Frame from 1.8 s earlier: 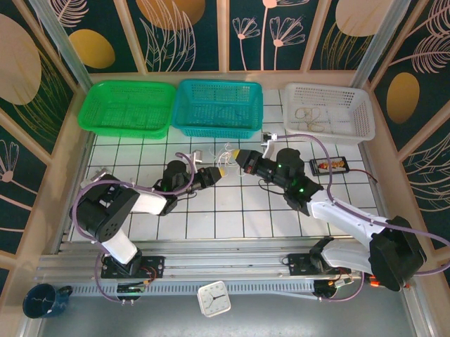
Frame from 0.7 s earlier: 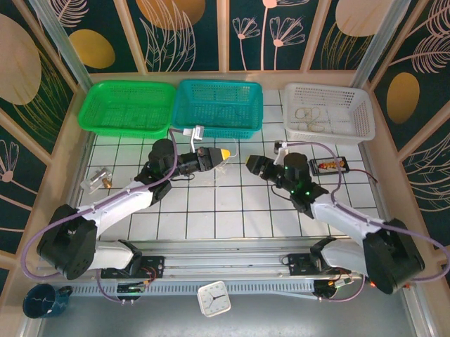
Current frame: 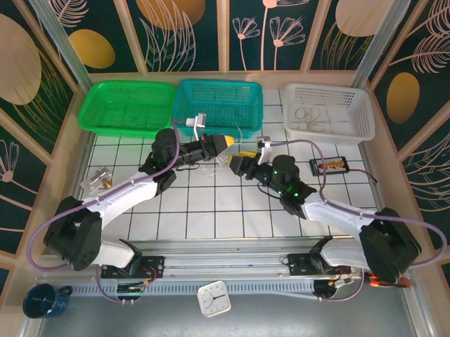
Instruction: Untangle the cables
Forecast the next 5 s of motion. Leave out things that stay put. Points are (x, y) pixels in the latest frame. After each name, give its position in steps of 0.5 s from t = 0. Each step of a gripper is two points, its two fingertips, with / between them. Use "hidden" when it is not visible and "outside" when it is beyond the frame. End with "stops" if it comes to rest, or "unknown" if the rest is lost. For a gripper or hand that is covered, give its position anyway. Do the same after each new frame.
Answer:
white cable: (226, 153) (231, 146) (233, 144) (234, 136) (230, 123) (206, 99) (184, 93) (169, 102) (154, 111) (148, 115) (148, 115)
white cable: (221, 164) (226, 161) (229, 156) (236, 161) (237, 167) (235, 169) stops
white cable: (218, 168) (226, 166) (230, 159) (237, 164) (238, 169) (237, 170) stops
robot's left gripper: (233, 140)/(233, 140) (234, 134)/(234, 134) (234, 132)/(234, 132) (235, 118)/(235, 118) (231, 98)/(231, 98) (204, 62)/(204, 62) (152, 43)/(152, 43) (124, 57)/(124, 57) (120, 77)/(136, 64) (144, 103)/(157, 92) (179, 156)/(193, 147)
robot's right gripper: (230, 156)/(240, 154) (222, 140)/(232, 137) (223, 137)/(226, 137) (231, 152)/(233, 152) (238, 170)/(241, 171) (241, 175)/(243, 176) (234, 164)/(243, 165) (240, 158)/(250, 160) (246, 163)/(257, 165) (242, 165)/(254, 168) (236, 170)/(245, 172)

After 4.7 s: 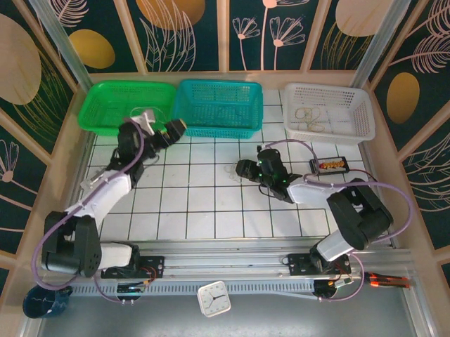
robot's left gripper: (169, 132)/(182, 123) (184, 156)/(198, 148) (194, 159)/(206, 151) (197, 158)/(208, 150) (197, 159)/(208, 151) (200, 158)/(209, 150) (207, 164)/(218, 159) (221, 179)/(229, 171) (231, 181)/(235, 173) (228, 182)/(232, 173) (230, 184)/(233, 177)
robot's right gripper: (239, 166)/(251, 169) (234, 171)/(240, 172) (230, 165)/(230, 165) (233, 163)/(241, 166) (232, 170)/(232, 170) (231, 157)/(232, 157) (239, 168)/(246, 171) (253, 168)/(260, 171) (256, 171)/(263, 175) (260, 168)/(266, 171) (260, 167)/(266, 170)

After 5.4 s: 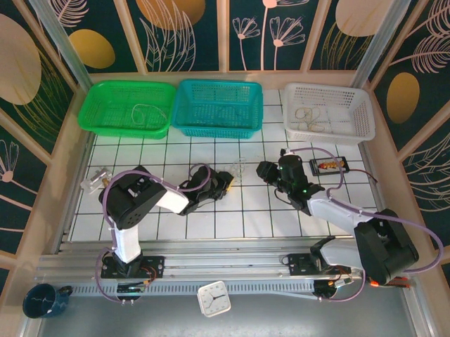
white cable: (237, 171) (238, 170) (243, 155) (244, 147) (245, 137) (244, 129) (242, 121) (226, 111) (202, 94) (192, 86) (190, 78)
white cable: (242, 166) (242, 166) (247, 158) (250, 158) (253, 157) (253, 159) (240, 174) (235, 180) (209, 162) (194, 159) (197, 161)
robot's left gripper: (231, 181)/(233, 178) (228, 176)/(228, 176) (242, 151)/(242, 151) (250, 132)/(250, 132) (249, 132)/(249, 132) (235, 113)/(235, 113) (230, 96)/(230, 96) (212, 82)/(212, 82) (178, 60)/(178, 60) (174, 53)/(174, 53) (165, 40)/(165, 40)
robot's right gripper: (260, 166)/(267, 170) (260, 167)/(266, 170) (255, 164)/(265, 166) (259, 156)/(271, 158) (256, 150)/(264, 150) (251, 166)/(251, 166) (242, 174)/(246, 175) (241, 178)/(248, 179) (242, 180)/(248, 181) (236, 174)/(244, 175) (213, 162)/(224, 160)

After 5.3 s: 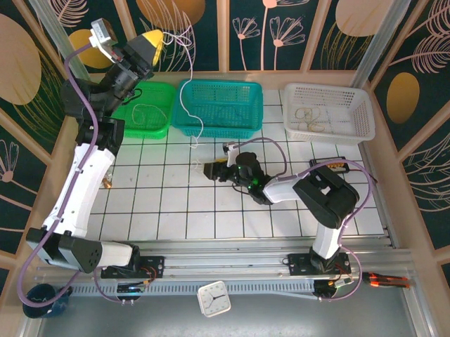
white cable: (185, 71) (184, 69) (185, 64) (187, 55) (144, 42) (139, 85) (143, 114) stops
white cable: (196, 163) (197, 162) (201, 167) (211, 180) (223, 181) (235, 175) (240, 164) (242, 143) (239, 129) (230, 129) (225, 129)
robot's left gripper: (158, 32)/(158, 32) (156, 26)/(156, 26) (161, 27)/(161, 27) (151, 0)/(151, 0) outside (116, 38)/(116, 38) (118, 79)/(130, 64) (145, 101)/(155, 90) (205, 150)/(218, 154) (207, 128)/(223, 142) (224, 137)/(231, 145)
robot's right gripper: (204, 165)/(215, 162) (194, 162)/(206, 157) (196, 153)/(199, 152) (222, 175)/(222, 175) (230, 173)/(231, 173) (237, 163)/(237, 163) (239, 152)/(240, 152) (243, 136)/(244, 136) (242, 112)/(242, 112) (236, 121)/(236, 121) (222, 114)/(222, 114)

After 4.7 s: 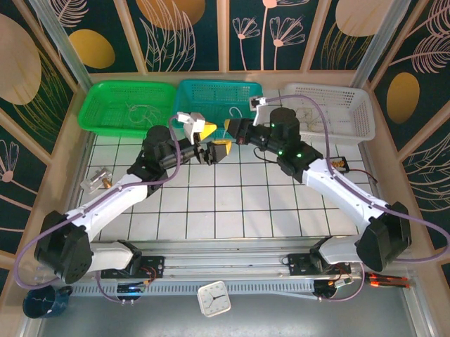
white cable: (225, 131) (226, 128) (230, 129) (231, 128) (224, 127) (177, 102) (147, 88) (139, 108) (139, 119) stops
robot's left gripper: (216, 127)/(230, 141) (225, 141)/(230, 146) (227, 140)/(232, 146) (230, 142)/(231, 142) (221, 134)/(221, 134) (172, 94)/(172, 94) (140, 80)/(140, 80) (119, 102)/(136, 96) (115, 97)/(137, 90) (110, 128)/(133, 121) (108, 155)/(132, 147)
robot's right gripper: (226, 123)/(226, 123) (222, 112)/(222, 112) (223, 107)/(223, 107) (224, 105)/(225, 105) (236, 119)/(239, 119) (247, 141)/(258, 145) (258, 146)/(270, 150) (267, 149)/(281, 153) (268, 148)/(289, 153) (288, 145)/(313, 152) (306, 150)/(331, 158)

